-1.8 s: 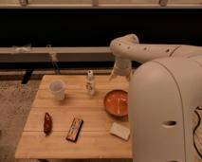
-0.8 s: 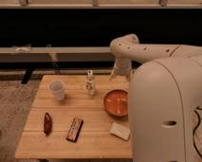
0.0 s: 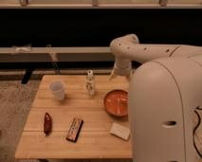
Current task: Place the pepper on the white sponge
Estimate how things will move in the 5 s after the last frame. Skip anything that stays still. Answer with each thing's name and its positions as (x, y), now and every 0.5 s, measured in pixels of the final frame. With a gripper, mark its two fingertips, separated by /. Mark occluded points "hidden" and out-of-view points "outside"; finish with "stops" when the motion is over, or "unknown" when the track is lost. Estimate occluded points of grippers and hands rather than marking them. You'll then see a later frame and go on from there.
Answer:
robot's right gripper: (110, 81)/(131, 84) (110, 81)/(131, 84) (102, 87)/(124, 88) (86, 102)/(110, 99) (62, 119)/(88, 111) (63, 119)/(89, 111) (53, 117)/(78, 109) (35, 120)/(60, 110) (31, 124)/(56, 114) (32, 128)/(55, 118) (31, 130)/(54, 121)

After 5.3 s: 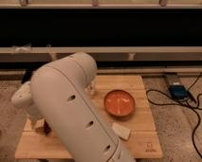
dark red chili pepper: (48, 124) (47, 126) (59, 129) (72, 131) (75, 129) (74, 129) (75, 130) (75, 131) (76, 131) (78, 131) (86, 132)
robot's right gripper: (34, 129)/(53, 121) (42, 128)/(49, 125) (57, 127)/(58, 127) (71, 129)/(73, 128) (74, 126)/(75, 126) (69, 127)/(80, 126) (63, 127)/(85, 126) (62, 128)/(84, 126) (62, 128)/(82, 126) (69, 129)/(76, 128) (84, 128)/(86, 128)

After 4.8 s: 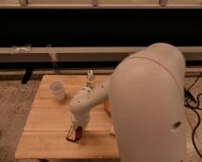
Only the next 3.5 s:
dark red chili pepper: (79, 131) (96, 133) (102, 133) (109, 133) (112, 134) stops
robot's right gripper: (78, 128)/(79, 128) (95, 129)/(96, 129) (110, 129)/(112, 129) (108, 128)/(118, 130) (102, 127)/(123, 130) stops

